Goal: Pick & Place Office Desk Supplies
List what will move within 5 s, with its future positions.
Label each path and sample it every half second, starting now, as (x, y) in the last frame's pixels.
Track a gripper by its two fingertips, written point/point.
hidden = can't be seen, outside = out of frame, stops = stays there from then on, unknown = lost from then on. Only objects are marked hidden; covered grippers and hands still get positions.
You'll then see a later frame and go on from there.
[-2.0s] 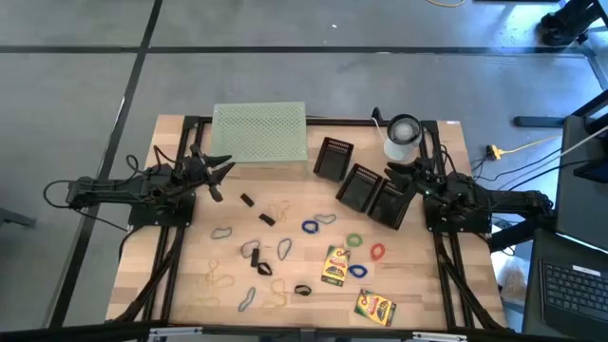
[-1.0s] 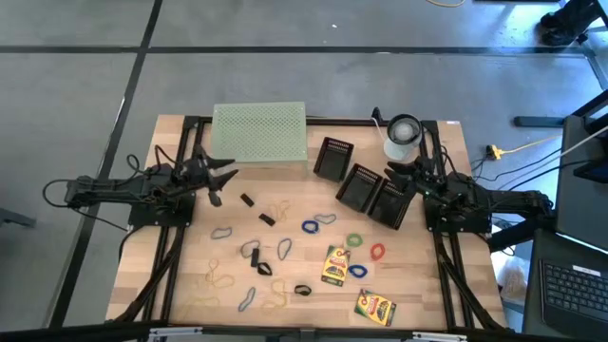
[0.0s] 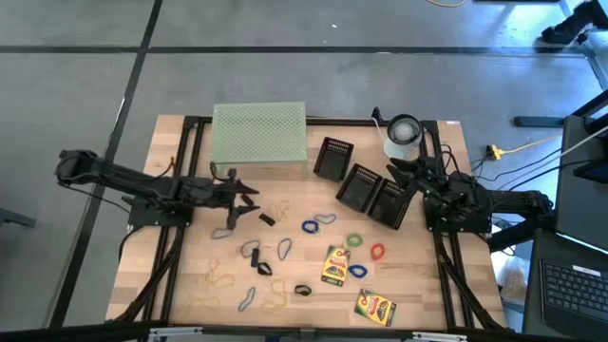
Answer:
small black rectangular stick: (267, 219) (267, 219) (267, 219) (271, 219) (290, 203) (311, 179) (313, 177) (313, 177) (320, 184) (322, 191) (331, 196)
robot's left gripper: (261, 195)/(261, 208) (266, 212)/(264, 225) (266, 213)/(264, 225) (266, 218)/(265, 219) (290, 211)/(290, 211) (313, 179)/(313, 179) (315, 175)/(315, 176) (315, 175)/(315, 175) (315, 188)/(315, 188) (317, 196)/(317, 197) (326, 198)/(326, 199)
robot's right gripper: (387, 165)/(391, 159) (387, 166)/(391, 159) (387, 166)/(390, 159) (386, 167)/(390, 160) (386, 167)/(390, 160) (387, 167)/(390, 160) (386, 165)/(387, 157) (362, 180)/(360, 168) (329, 199)/(328, 185) stops

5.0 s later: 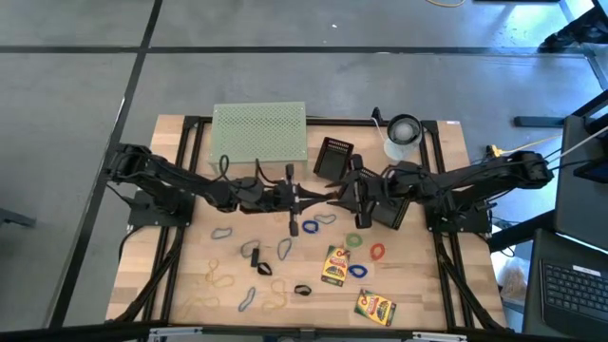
robot's left gripper: (326, 198)/(326, 199) (325, 198)/(325, 199) (325, 194)/(325, 199) (310, 184)/(313, 195) (307, 186)/(310, 196) (303, 195)/(305, 206) (292, 197)/(294, 207) (289, 196)/(292, 207) (283, 196)/(286, 206) stops
robot's right gripper: (326, 202)/(325, 187) (326, 199)/(325, 189) (325, 190)/(325, 190) (348, 192)/(348, 192) (379, 209)/(379, 208) (380, 210)/(382, 209) (378, 215)/(385, 206) (350, 205)/(354, 193) (331, 219)/(332, 207) (328, 224)/(327, 212) (328, 228)/(327, 217)

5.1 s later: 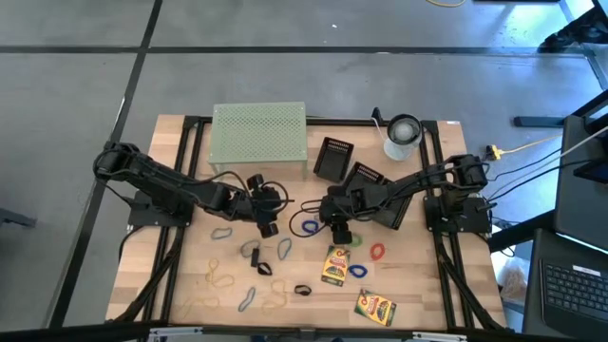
grey-blue elastic band: (325, 219) (325, 219) hidden hidden (297, 189) (315, 186) hidden hidden hidden hidden hidden
robot's right gripper: (328, 228)/(327, 218) (329, 226)/(329, 226) (327, 214)/(327, 214) (314, 192)/(314, 192) (301, 197)/(301, 197) (318, 194)/(319, 193) (370, 196)/(370, 196) (389, 208)/(389, 208) (388, 210)/(393, 205) (380, 216)/(391, 203) (352, 216)/(360, 202)

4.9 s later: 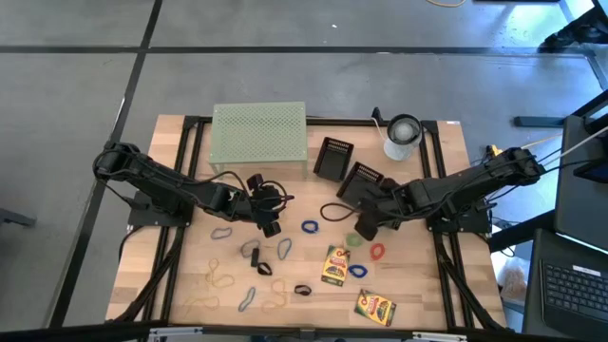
blue coiled hair tie: (310, 226) (310, 226) (310, 226) (310, 226) (311, 226) (311, 218) (310, 200) (306, 198) (319, 194) (348, 183) hidden
robot's right gripper: (358, 217)/(366, 203) (332, 210)/(339, 195) (314, 219)/(318, 205) (311, 224)/(313, 210) (312, 225)/(312, 216) (314, 220)/(314, 218) (312, 187)/(312, 186) (309, 194)/(309, 193) (322, 190)/(322, 190) (355, 178)/(355, 178) (366, 180)/(368, 178)

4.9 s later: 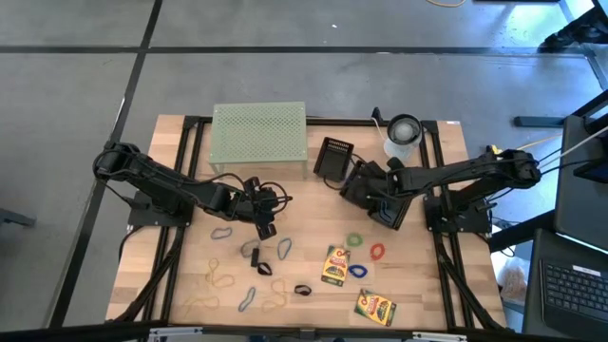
green coiled hair tie: (354, 239) (354, 239) (354, 239) hidden hidden hidden (329, 197) (317, 191) (315, 189) hidden hidden
robot's right gripper: (368, 178)/(369, 177) (359, 182)/(366, 176) (351, 224)/(354, 215) (355, 245)/(354, 235) (354, 247)/(354, 237) (350, 240)/(350, 239) (333, 217)/(333, 217) (310, 196)/(310, 195) (307, 205)/(307, 204) (339, 192)/(339, 191) (356, 186)/(356, 186)

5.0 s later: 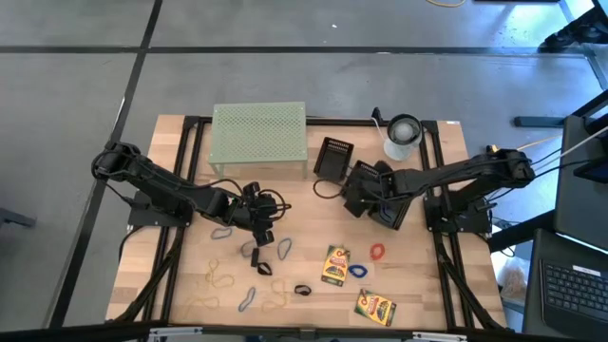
red coiled hair tie: (377, 252) (377, 252) (377, 252) hidden hidden hidden hidden hidden (341, 224) (322, 211) (308, 198)
robot's right gripper: (356, 186)/(357, 185) (359, 183)/(362, 180) (346, 195)/(352, 187) (358, 250)/(358, 241) (369, 265)/(368, 255) (376, 263)/(375, 253) (378, 261)/(378, 252) (377, 258)/(377, 257) (347, 237)/(347, 237) (318, 206)/(319, 205) (310, 204)/(310, 203)

